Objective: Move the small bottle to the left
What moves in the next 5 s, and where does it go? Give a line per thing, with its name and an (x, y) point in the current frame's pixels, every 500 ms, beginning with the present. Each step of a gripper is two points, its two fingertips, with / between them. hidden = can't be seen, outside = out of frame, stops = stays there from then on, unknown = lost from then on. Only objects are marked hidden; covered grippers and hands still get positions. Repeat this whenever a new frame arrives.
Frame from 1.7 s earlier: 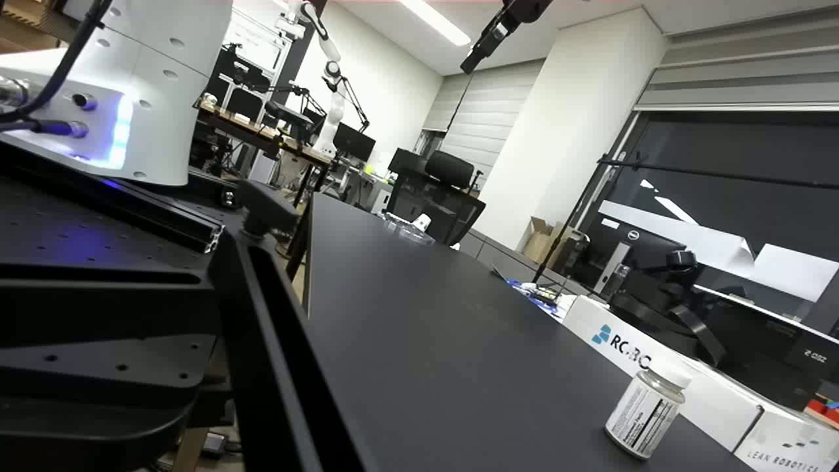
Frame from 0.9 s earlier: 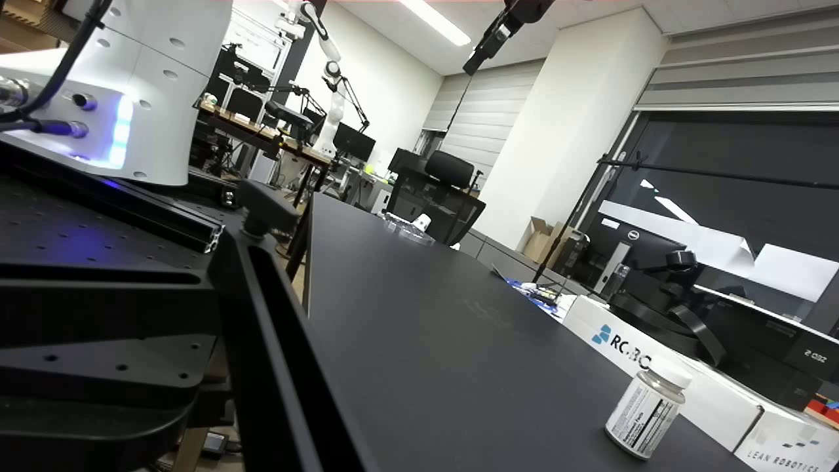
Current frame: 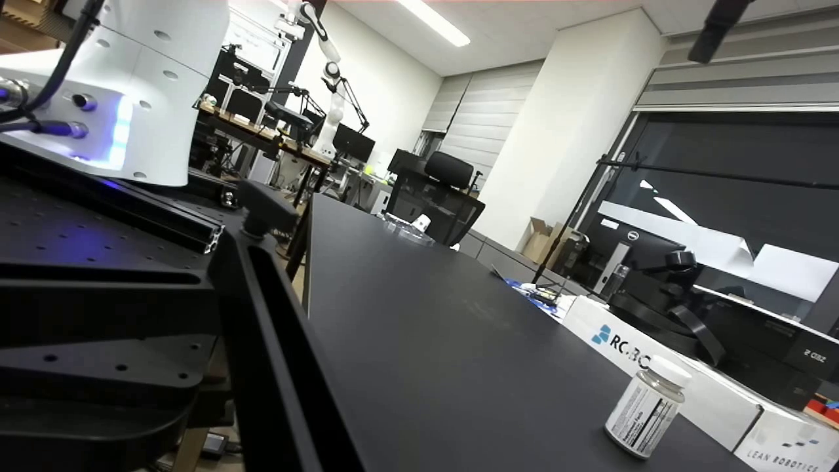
small white-capped pill bottle: (648, 408) (648, 408) (648, 408) (648, 408) (648, 408) (648, 408) (648, 408) (648, 408) (648, 407) (642, 332) (623, 250)
gripper: (727, 22)/(703, 59) outside/(832, 83) outside/(831, 85) (817, 152)/(806, 163) (767, 269)/(758, 272) (721, 325)/(717, 322) (700, 358)/(698, 352) (677, 378)/(679, 370) (668, 388)/(670, 382) (682, 321)/(682, 320) (647, 225)/(646, 229)

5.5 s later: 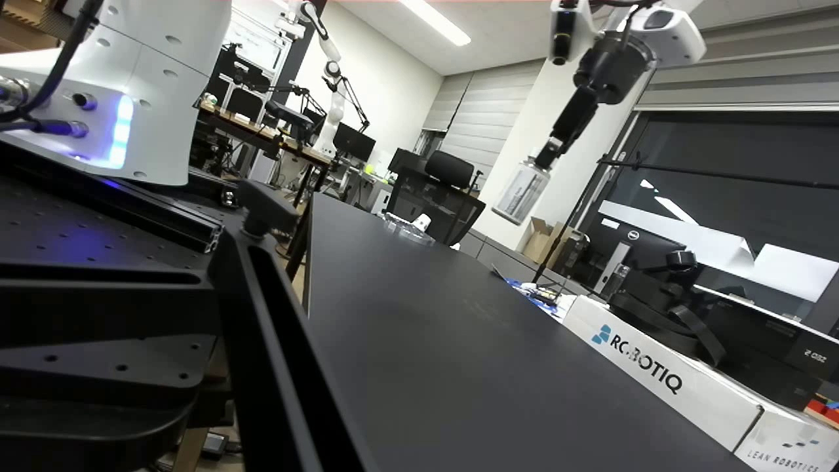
small white-capped pill bottle: (523, 190) (491, 179) (468, 173) (445, 185) (422, 201) (399, 215) (393, 216) (396, 220) (388, 235) (380, 249) (381, 248)
gripper: (544, 168)/(543, 173) (490, 141)/(490, 147) (485, 148)/(487, 153) (456, 171)/(462, 173) (421, 186)/(426, 187) (413, 196)/(417, 197) (406, 197)/(411, 198) (409, 200)/(413, 201) (401, 220)/(406, 219) (393, 233)/(398, 231) (394, 229)/(402, 226)

